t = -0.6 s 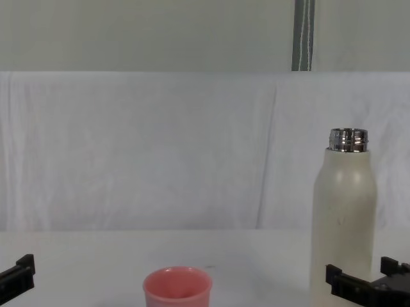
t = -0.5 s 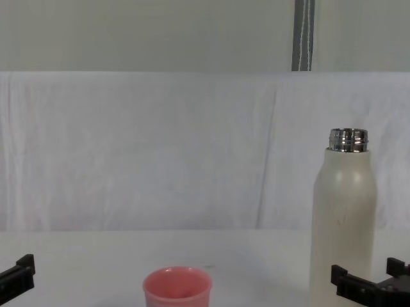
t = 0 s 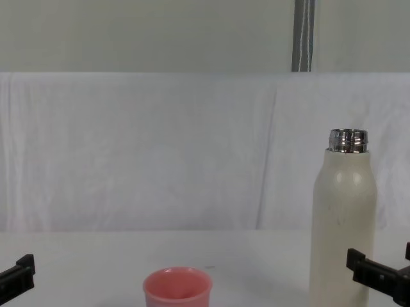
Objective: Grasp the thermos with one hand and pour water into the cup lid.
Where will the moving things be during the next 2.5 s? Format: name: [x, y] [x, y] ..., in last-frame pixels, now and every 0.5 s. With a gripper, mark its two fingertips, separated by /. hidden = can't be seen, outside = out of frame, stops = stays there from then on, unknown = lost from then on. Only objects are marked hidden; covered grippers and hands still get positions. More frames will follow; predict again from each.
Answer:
right gripper: [352, 257]/[409, 251] [357, 246]/[409, 240] [358, 250]/[409, 244] stops

